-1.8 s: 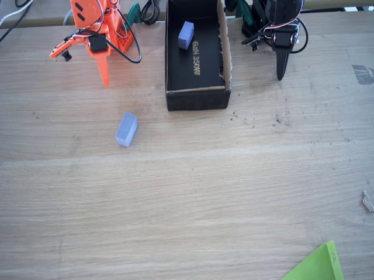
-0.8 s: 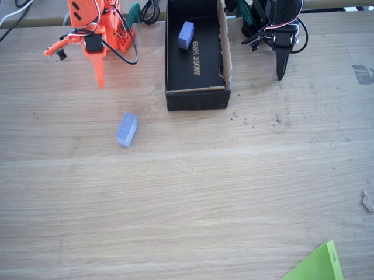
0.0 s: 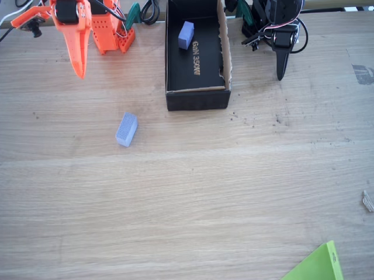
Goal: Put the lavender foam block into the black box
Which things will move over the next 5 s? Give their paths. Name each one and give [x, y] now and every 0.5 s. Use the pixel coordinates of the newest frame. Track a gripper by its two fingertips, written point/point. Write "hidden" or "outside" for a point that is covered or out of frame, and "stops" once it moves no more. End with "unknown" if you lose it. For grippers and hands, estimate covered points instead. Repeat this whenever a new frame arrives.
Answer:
left gripper: [81, 76]/[82, 79] [100, 73]/[102, 75] [124, 71]/[127, 72] [122, 81]/[124, 82] [122, 89]/[125, 91] [121, 94]/[124, 96] [118, 95]/[122, 96] [118, 92]/[125, 93] [118, 92]/[135, 96] [116, 93]/[136, 96] [116, 97]/[135, 100]

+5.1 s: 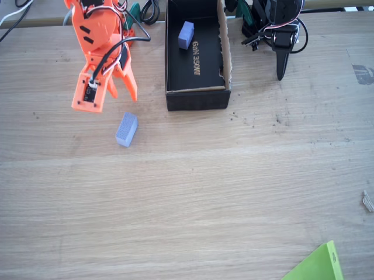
lavender foam block: [127, 129] [127, 129] [127, 129] [127, 129] [127, 129] [125, 100] [124, 70] [164, 61] [205, 58] [205, 62] [205, 66]
left gripper: [116, 97]/[135, 101] [117, 102]/[139, 106] [115, 107]/[137, 111] [117, 114]/[138, 120] [119, 123]/[138, 128] [118, 93]/[136, 97] [117, 62]/[133, 67] [156, 54]/[171, 55] [188, 54]/[202, 51] [153, 60]/[163, 59] [118, 66]/[123, 67]

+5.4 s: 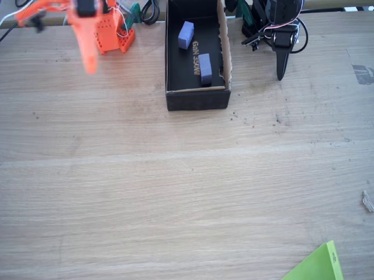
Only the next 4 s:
left gripper: [91, 71]/[92, 73] [96, 72]/[96, 75] [98, 80]/[99, 82] [100, 86]/[100, 88] stops

